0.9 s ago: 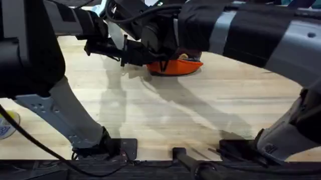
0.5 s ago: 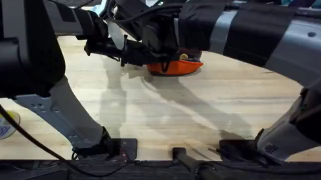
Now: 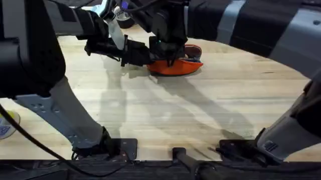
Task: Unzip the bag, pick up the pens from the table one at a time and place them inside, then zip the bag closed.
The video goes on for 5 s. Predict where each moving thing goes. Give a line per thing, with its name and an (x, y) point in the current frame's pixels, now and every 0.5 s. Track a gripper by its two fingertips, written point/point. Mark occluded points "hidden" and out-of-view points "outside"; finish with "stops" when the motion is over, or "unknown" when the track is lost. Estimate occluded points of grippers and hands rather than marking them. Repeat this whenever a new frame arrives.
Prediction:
robot's right gripper: (166, 58)/(166, 58) (169, 58)/(169, 58) (172, 57)/(172, 57) (173, 56)/(173, 56) (177, 54)/(177, 54) (183, 55)/(183, 55) (187, 54)/(187, 54) (195, 54)/(195, 54) (212, 55)/(212, 55) (217, 55)/(217, 55) (233, 62)/(233, 62)

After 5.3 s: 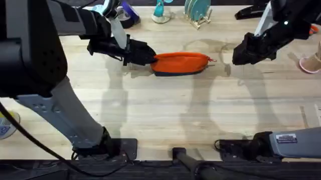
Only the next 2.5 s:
robot's left gripper: (157, 56)/(157, 56) (157, 56)/(157, 56) (157, 56)/(157, 56) (157, 56)/(157, 56) (154, 49)/(156, 64) (150, 44)/(153, 55)
robot's right gripper: (235, 62)/(236, 62) (240, 56)/(240, 56) (244, 45)/(245, 45) (241, 55)/(267, 52) stops

